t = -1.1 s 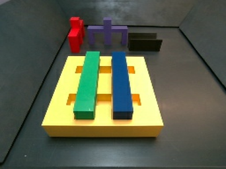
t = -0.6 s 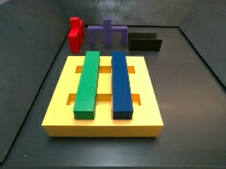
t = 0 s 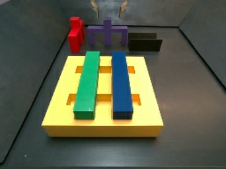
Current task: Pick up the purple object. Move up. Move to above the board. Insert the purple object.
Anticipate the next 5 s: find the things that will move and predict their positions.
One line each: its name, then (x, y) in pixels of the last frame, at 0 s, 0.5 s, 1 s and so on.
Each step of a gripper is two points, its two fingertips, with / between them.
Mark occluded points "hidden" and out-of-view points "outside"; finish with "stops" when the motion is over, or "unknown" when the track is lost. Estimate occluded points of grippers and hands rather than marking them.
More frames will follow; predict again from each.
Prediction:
purple three-legged block: (108, 31) (108, 31) (109, 31) (109, 29) (109, 27) (109, 22) (109, 2) hidden (109, 0) (108, 0) (106, 17)
robot gripper: (98, 18)/(120, 18) (97, 23)/(120, 23) (104, 22)/(114, 22) (104, 21)/(114, 21) (104, 18)/(114, 18) (103, 12)/(114, 12) outside outside outside outside outside

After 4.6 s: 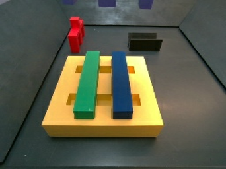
purple three-legged block: (107, 0) (106, 21) (105, 42) (103, 64) (101, 67) (100, 70) (101, 71) (102, 73) (104, 78) (104, 82) (102, 82)
robot gripper: outside outside outside (91, 50)/(115, 51) (89, 54)/(113, 55) (87, 58)/(112, 58) (88, 59)/(113, 59) (89, 61)/(114, 62) (93, 68)/(116, 68) (94, 72)/(116, 73) (90, 73)/(113, 73)

